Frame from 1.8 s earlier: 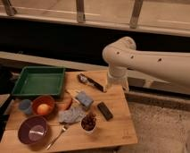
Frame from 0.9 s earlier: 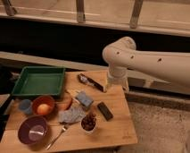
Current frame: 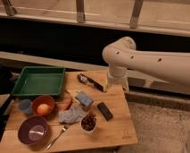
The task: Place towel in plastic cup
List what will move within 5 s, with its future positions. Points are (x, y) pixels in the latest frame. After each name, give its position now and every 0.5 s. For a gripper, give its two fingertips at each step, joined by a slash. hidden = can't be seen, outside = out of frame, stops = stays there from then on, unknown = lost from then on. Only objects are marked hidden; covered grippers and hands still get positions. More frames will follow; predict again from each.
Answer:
robot's right gripper: (106, 91)/(127, 91) (105, 93)/(126, 91) (84, 96)/(104, 90) (63, 105)/(84, 95) (64, 106)/(84, 95) (56, 116)/(74, 104) (53, 123)/(71, 109) (62, 120)/(77, 107) (65, 120)/(81, 109) stops

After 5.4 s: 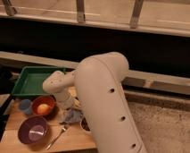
grey-blue towel: (72, 116) (72, 117) (73, 117) (71, 112) (65, 105) (54, 99) (50, 98) (45, 98) (32, 102) (24, 105) (23, 106)
robot's right gripper: (66, 120)/(82, 110) (67, 120)/(79, 113) (72, 117)/(74, 116) (71, 112)/(73, 111) (69, 105)/(70, 105) (54, 97)/(55, 97) (49, 96)/(50, 95) (47, 97)/(48, 96) (29, 98)/(30, 97) (18, 107)/(23, 102) (13, 111)/(27, 97)

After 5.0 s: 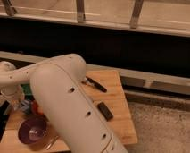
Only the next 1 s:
grey-blue towel: (23, 106) (19, 106) (18, 105)
robot's right gripper: (13, 111)/(27, 97) (15, 109)/(30, 96) (17, 106)/(32, 93)

